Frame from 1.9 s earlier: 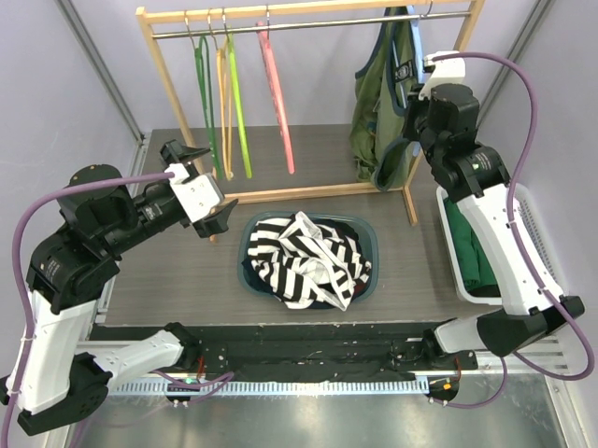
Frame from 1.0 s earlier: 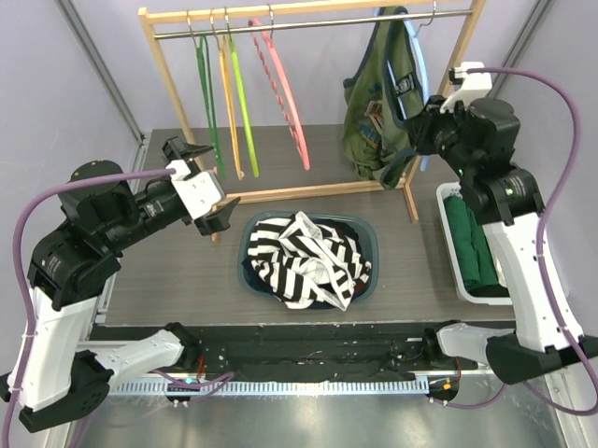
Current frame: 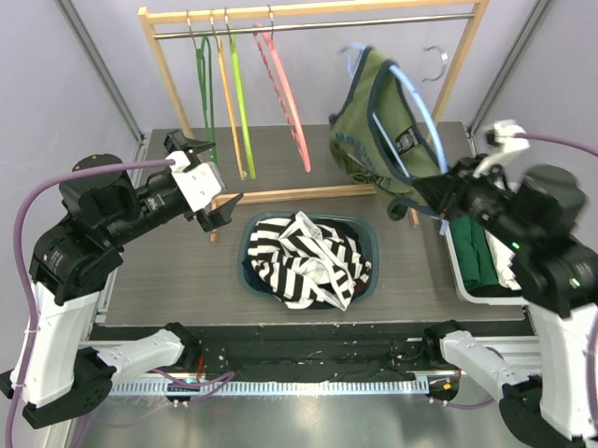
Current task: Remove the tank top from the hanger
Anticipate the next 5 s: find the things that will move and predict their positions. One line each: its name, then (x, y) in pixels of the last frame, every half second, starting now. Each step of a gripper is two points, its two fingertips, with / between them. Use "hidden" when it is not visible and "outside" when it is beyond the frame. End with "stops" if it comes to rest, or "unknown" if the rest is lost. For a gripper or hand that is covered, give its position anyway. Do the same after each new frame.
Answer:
olive green tank top: (382, 135) (471, 149) (420, 143) (367, 136) (322, 137) (317, 178) (312, 218) (307, 247) (305, 248) stops
light blue hanger: (404, 126) (522, 103) (473, 88) (421, 73) (375, 70) (353, 128) (332, 186) (314, 228) (307, 227) (299, 226) (292, 222)
robot's left gripper: (217, 146)/(243, 193) (210, 143)/(239, 190) (198, 147)/(230, 194) (199, 150)/(230, 196) (200, 151)/(230, 197) (205, 162)/(233, 207) (208, 157)/(233, 211) (254, 193)/(258, 245) (263, 195)/(265, 244) (270, 223)/(270, 230) (266, 202)/(267, 209)
robot's right gripper: (417, 181)/(422, 180) (510, 214)/(516, 206) (435, 148)/(439, 141) (413, 103)/(414, 97) (383, 145)/(385, 140) (369, 230)/(371, 225) (369, 259)/(371, 254) (374, 255)/(375, 248) (366, 255)/(367, 248) (358, 250)/(359, 244) (363, 233)/(384, 197)

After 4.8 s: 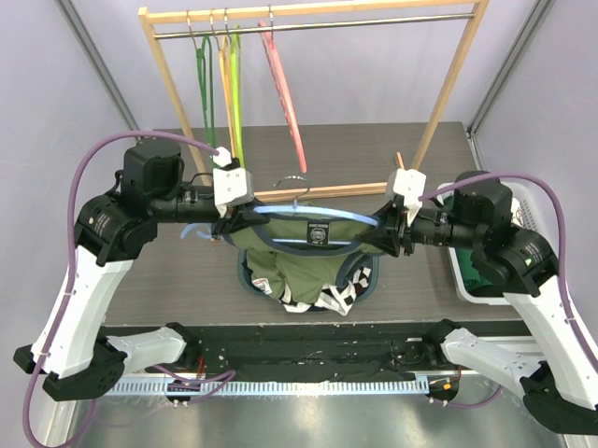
light blue hanger: (294, 225) (288, 215) (281, 206) (282, 207) (282, 207) (282, 208) (283, 208) (284, 207) (285, 204) (291, 198) (299, 208)
robot's left gripper: (269, 211)/(270, 218) (256, 197)/(258, 205) (255, 197)/(257, 204) (256, 197)/(258, 205) (256, 198)/(258, 205) (256, 199)/(258, 206) (256, 198)/(258, 205) (256, 197)/(258, 205) (256, 199)/(258, 206) (263, 187)/(265, 194) (275, 192)/(276, 199)
robot's right gripper: (357, 237)/(361, 222) (391, 221)/(425, 197) (367, 225)/(378, 219) (359, 218)/(369, 211) (360, 228)/(382, 216) (355, 219)/(358, 217) (394, 198)/(394, 198) (415, 202)/(416, 202) (413, 215)/(414, 215) (388, 233)/(422, 219) (387, 221)/(418, 190)

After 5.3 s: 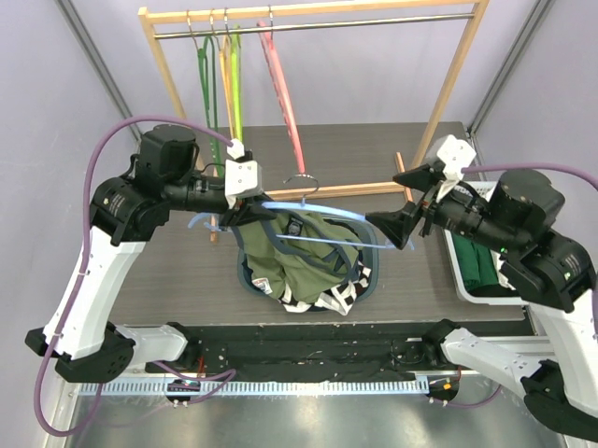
olive green tank top: (297, 251) (298, 253) (297, 251) (297, 249) (298, 247) (300, 242) (301, 243) (302, 241) (304, 238) stops
light blue hanger: (303, 222) (302, 228) (304, 225) (313, 222) (330, 221) (345, 213) (350, 216) (354, 212) (356, 207) stops
robot's left gripper: (277, 208)/(277, 215) (275, 214)/(275, 222) (278, 209)/(278, 216) (288, 197)/(288, 204) (269, 157)/(287, 198) (231, 182)/(252, 222) (273, 233)/(257, 258) (162, 158)/(198, 208) (175, 174)/(212, 187) (227, 184)/(259, 205) (258, 188)/(286, 210)
robot's right gripper: (367, 213)/(394, 177) (357, 240)/(368, 200) (350, 232)/(355, 214) (360, 221)/(362, 217) (372, 225)/(374, 221) (393, 221)/(395, 217) (397, 226)/(400, 222) (398, 221)/(401, 217) (403, 218)/(406, 214) (394, 212)/(398, 209) (394, 214)/(398, 210)

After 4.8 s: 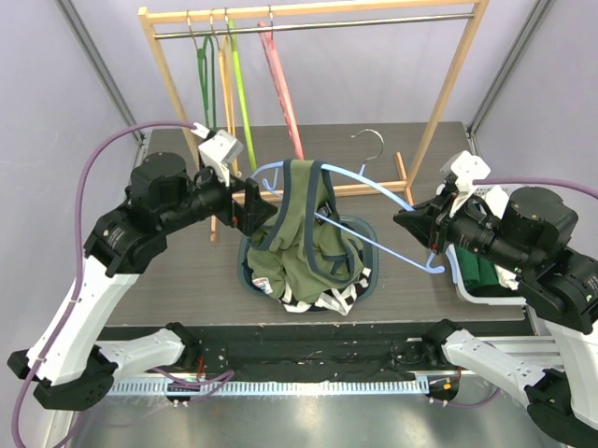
olive green tank top: (305, 236) (306, 240) (306, 242) (306, 242) (300, 234) (303, 244) (304, 253) (307, 262) (316, 265) (318, 260) (316, 258)
light blue hanger: (352, 203) (351, 209) (351, 214) (353, 215) (395, 219) (438, 216) (430, 193) (420, 173) (418, 168) (413, 166) (410, 166)
robot's left gripper: (247, 185)/(277, 208) (275, 186)/(299, 205) (294, 196)/(310, 208) (302, 201)/(302, 201) (273, 159)/(273, 160) (286, 189)/(286, 189) (303, 225)/(303, 226) (303, 254)/(305, 256) (312, 266)/(313, 267) (319, 257)/(328, 280) (306, 234)/(319, 266)
robot's right gripper: (395, 213)/(398, 210) (393, 220)/(396, 217) (392, 225)/(395, 222) (393, 227)/(396, 224) (428, 235)/(431, 231) (486, 242)/(491, 239) (463, 209)/(468, 207) (449, 187)/(454, 185) (445, 182)/(450, 181) (440, 182)/(444, 180) (436, 177)/(441, 175)

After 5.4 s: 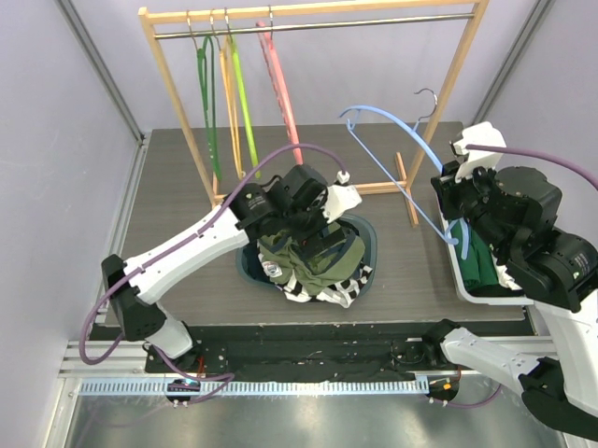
light blue hanger: (409, 166) (413, 165) (406, 157) (396, 131) (386, 104) (367, 88) (352, 78) (344, 74) (344, 67) (343, 68) (337, 72)
robot's left gripper: (305, 213)/(321, 246) (294, 234)/(308, 261) (298, 229)/(313, 260) (308, 195)/(324, 234) (279, 172)/(295, 221) (222, 125)/(256, 174) (211, 119)/(248, 167) (202, 119)/(241, 162) (224, 121)/(261, 159) stops
robot's right gripper: (437, 178)/(442, 176) (449, 181)/(454, 179) (434, 170)/(439, 168) (426, 148)/(431, 146) (415, 117)/(421, 115) (386, 97)/(392, 95) (376, 88)/(381, 86) (367, 83)/(372, 80) (366, 79)/(371, 76) (362, 79)/(367, 77) (359, 81)/(364, 79)

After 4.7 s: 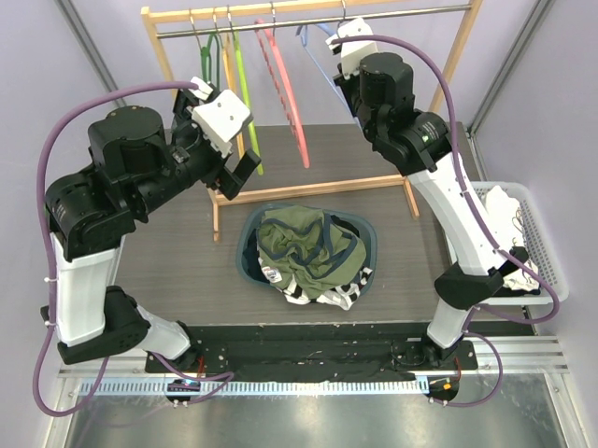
light blue hanger: (338, 73) (336, 71) (343, 71) (353, 73) (340, 75) (334, 83) (332, 78) (331, 73) (331, 69) stops
wooden clothes rack: (311, 105) (311, 105) (311, 105) (311, 105) (311, 105) (311, 104) (312, 100) (313, 96) stops
pink hanger: (285, 93) (287, 92) (287, 91) (289, 91) (295, 87) (290, 90) (285, 88) (275, 79) (279, 74) stops
lime green hanger: (247, 104) (247, 102) (248, 102) (247, 102) (246, 102) (247, 101) (249, 94) (248, 85) (247, 80) stops
orange hanger: (234, 105) (233, 105) (234, 105) (234, 104) (236, 104) (235, 103) (235, 96) (237, 86) (235, 82) stops
dark green hanger: (213, 105) (212, 105) (212, 105) (212, 105) (212, 105) (214, 105) (212, 98) (215, 85) (214, 81) stops
robot's left gripper: (222, 121)/(258, 159) (224, 118)/(260, 156) (215, 108)/(253, 142) (167, 77)/(211, 87) (139, 108)/(175, 106) (193, 177)/(217, 175) (202, 153)/(211, 152) (201, 137)/(210, 136) (202, 134)/(210, 133) (196, 132)/(213, 130) (176, 142)/(208, 143)
robot's right gripper: (361, 82)/(365, 80) (355, 83)/(360, 81) (382, 113)/(413, 104) (442, 101)/(480, 103) (446, 147)/(479, 157) (434, 172)/(441, 174) (440, 172)/(440, 172) (436, 159)/(436, 159) (421, 136)/(421, 136) (414, 146)/(414, 146) (377, 151)/(406, 154)

